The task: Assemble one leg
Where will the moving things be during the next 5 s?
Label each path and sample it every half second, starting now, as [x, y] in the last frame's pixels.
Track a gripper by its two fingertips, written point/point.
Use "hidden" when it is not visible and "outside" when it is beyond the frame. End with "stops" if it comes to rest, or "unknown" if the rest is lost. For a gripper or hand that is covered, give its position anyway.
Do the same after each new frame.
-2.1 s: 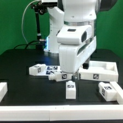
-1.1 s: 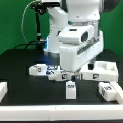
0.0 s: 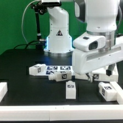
white table leg: [107, 91] [107, 91] [107, 91] [107, 91] [102, 86] [78, 62] [61, 60] [46, 64] [37, 68] [28, 75] [22, 79]
gripper: [93, 81]/[108, 76] [94, 86]/[108, 81] [93, 90]/[108, 84] [98, 88]/[103, 86] [94, 83]/[99, 81] [67, 56]/[72, 55] [66, 56]/[72, 55] [40, 59]/[45, 58] [34, 64]/[39, 63] [22, 75]/[28, 73] [18, 76]/[23, 74]

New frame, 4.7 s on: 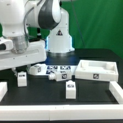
white table leg: [71, 90] [71, 90] [71, 90] [71, 90] [71, 90] [71, 90] [71, 90] [72, 90] [68, 81] [62, 76] [52, 79]
white table leg: [61, 76] [61, 76] [61, 76] [61, 76] [61, 76] [61, 76] [61, 76] [61, 76] [60, 75] [58, 75] [56, 74]
gripper: [19, 76]/[24, 75] [16, 76]/[25, 74] [26, 72]/[44, 71] [37, 72]/[57, 71] [44, 75]/[63, 75] [56, 83]/[77, 83] [64, 92]/[85, 92] [66, 91]/[77, 91] [65, 83]/[73, 83] [62, 76]/[70, 76] [49, 81]/[56, 81]

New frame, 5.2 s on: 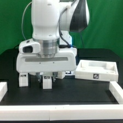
white table leg: [47, 80] [51, 81] [56, 82] [60, 83] stops
gripper: [42, 82]/[50, 82] [49, 83]/[57, 83] [56, 84]/[64, 84] [53, 81]/[71, 80] [71, 62]/[89, 61] [68, 63]/[86, 62] [74, 58]/[91, 59] [73, 60]/[89, 61] [72, 66]/[87, 68] [76, 67]/[85, 68] [80, 67]/[81, 68]

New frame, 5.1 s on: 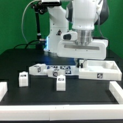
white square tabletop: [99, 70] [94, 61] [89, 58] [82, 61] [85, 64] [88, 68] [84, 75] [86, 82] [89, 85] [90, 88] [87, 89]
gripper: [79, 67]/[81, 67] [70, 52]/[71, 52] [67, 55]/[69, 55] [59, 59]/[60, 59] [61, 61]/[62, 61] [61, 63]/[63, 63] [55, 73]/[57, 73] [60, 77]/[62, 77] [62, 79]/[64, 79] [63, 83]/[65, 83] [58, 85]/[60, 85]

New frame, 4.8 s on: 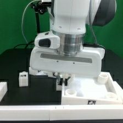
white table leg: [61, 83] [60, 82] hidden hidden hidden [59, 81] [59, 81] [57, 81] stops
white square tabletop: [91, 89] [82, 90] [82, 86] [81, 82] [80, 79] [88, 84] [88, 87] [83, 93] [88, 93] [91, 95] [91, 95]
gripper: [62, 85]/[64, 85] [56, 84]/[58, 84] [59, 80]/[61, 80] [61, 73]/[63, 73] [52, 70]/[54, 70] [67, 75]/[69, 75] [60, 85]/[62, 86] [58, 88]/[60, 88] [62, 92]/[64, 92] [63, 92]/[65, 93] [55, 90]/[72, 96]

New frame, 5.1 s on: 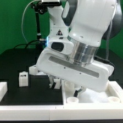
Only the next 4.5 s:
white table leg: [57, 81] [57, 81] [57, 81] [57, 81] [57, 81] [57, 81] [57, 81] [59, 79] [70, 69] [88, 69]
gripper: [54, 89]/[74, 96] [46, 65]/[68, 69] [39, 65]/[60, 69] [49, 67]/[69, 70] [49, 68]/[68, 70] [46, 77]/[63, 80] [50, 78]/[63, 80] [55, 77]/[63, 78] [65, 66]/[73, 67] [84, 65]/[92, 66]

